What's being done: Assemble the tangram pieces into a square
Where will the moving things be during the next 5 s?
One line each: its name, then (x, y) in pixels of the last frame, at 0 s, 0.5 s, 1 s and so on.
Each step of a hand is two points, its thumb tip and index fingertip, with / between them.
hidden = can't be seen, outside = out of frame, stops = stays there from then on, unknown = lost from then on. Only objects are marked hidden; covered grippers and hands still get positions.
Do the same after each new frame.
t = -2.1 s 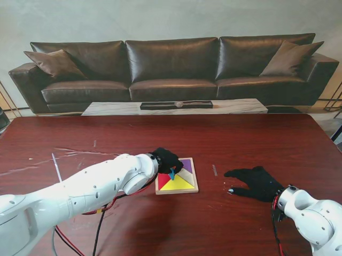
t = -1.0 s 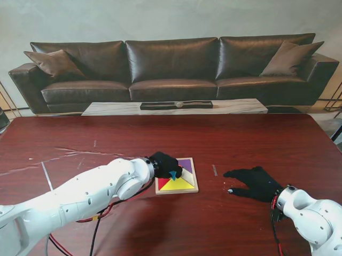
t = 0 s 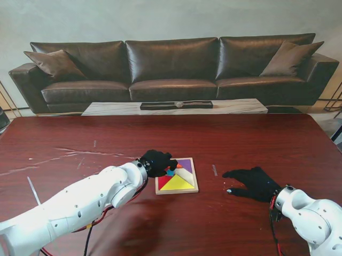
small blue triangle piece: (170, 173) (170, 173) (170, 172) (175, 171) (178, 171) (177, 171) (175, 170) (175, 170) hidden hidden (174, 170)
left robot hand: (166, 173)/(173, 169) (169, 178)/(179, 173) (168, 175)/(175, 172) (173, 175)/(180, 173) (177, 175)/(184, 174) (176, 175)/(182, 173) (176, 176)/(180, 173) (177, 175)/(181, 172) (178, 174)/(182, 170) (180, 169)/(183, 165) (160, 163)/(163, 154)

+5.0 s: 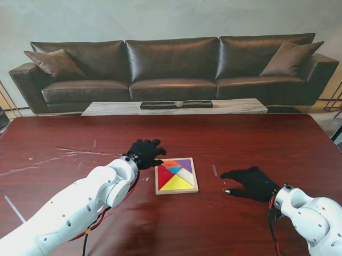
green square piece: hidden hidden (119, 172) (119, 174) (119, 173) (120, 173) (121, 172) (120, 171) (124, 170) (134, 169) (152, 169)
left robot hand: (162, 162)/(165, 154) (136, 174)/(135, 159) (126, 180)/(126, 160) (121, 183)/(125, 166) (117, 181)/(124, 166) (116, 179)/(124, 165) (117, 177)/(124, 164) (118, 176)/(123, 163) (123, 174)/(127, 163) (133, 174)/(138, 162) (152, 175)/(156, 163)
right robot hand: (226, 191)/(220, 177) (221, 192)/(213, 178) (220, 193)/(211, 177) (221, 194)/(212, 179) (221, 194)/(213, 179) (222, 194)/(214, 178) (223, 194)/(215, 178) stops

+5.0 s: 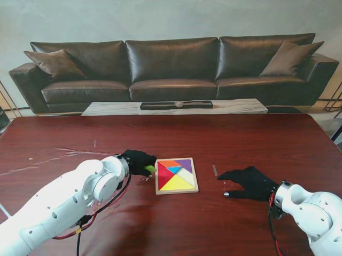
green square piece: (150, 169) (169, 171) (169, 176) (168, 176) (170, 173) (171, 174) (171, 176) (172, 177) (176, 176) (182, 175) (185, 175)
left robot hand: (150, 175)/(154, 163) (169, 178)/(175, 166) (167, 181)/(175, 171) (166, 180)/(174, 171) (169, 178)/(175, 166) (169, 179)/(176, 168) (168, 179)/(177, 169) (169, 181)/(178, 171) (172, 181)/(182, 171) (179, 179)/(189, 171) (184, 179)/(194, 172)

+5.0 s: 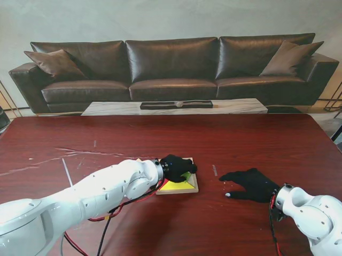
left robot hand: (184, 179)/(194, 172) (183, 179)/(193, 172) (178, 179)/(188, 172) (179, 179)/(189, 172) (181, 177)/(190, 172) (181, 176)/(190, 171) (181, 180)/(190, 179) (182, 177)/(190, 177) (182, 177)/(192, 174) (184, 176)/(193, 170) (184, 171)/(193, 162)

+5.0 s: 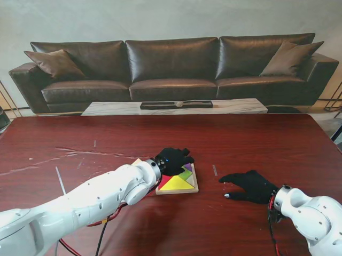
left robot hand: (184, 171)/(193, 162) (162, 163)/(170, 153) (144, 165)/(151, 153) (138, 167)/(144, 154) (138, 168)/(145, 158) (138, 168)/(145, 157) (139, 167)/(146, 157) (139, 166)/(147, 156) (139, 167)/(146, 157) (139, 167)/(145, 158) (141, 169)/(146, 163)

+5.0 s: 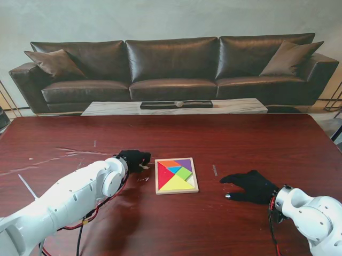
small beige triangle piece: (143, 166) (143, 165) hidden (144, 164) hidden hidden (171, 174) (169, 172) (168, 173) (166, 172) (172, 173)
left robot hand: (141, 169)/(146, 163) (142, 169)/(146, 163) (140, 167)/(144, 164) (143, 164)/(148, 160) (154, 166)/(159, 163) (168, 173)/(173, 171) (170, 174)/(175, 172) (168, 171)/(174, 167) (163, 172)/(172, 171) (164, 173)/(173, 172) (169, 175)/(176, 173)

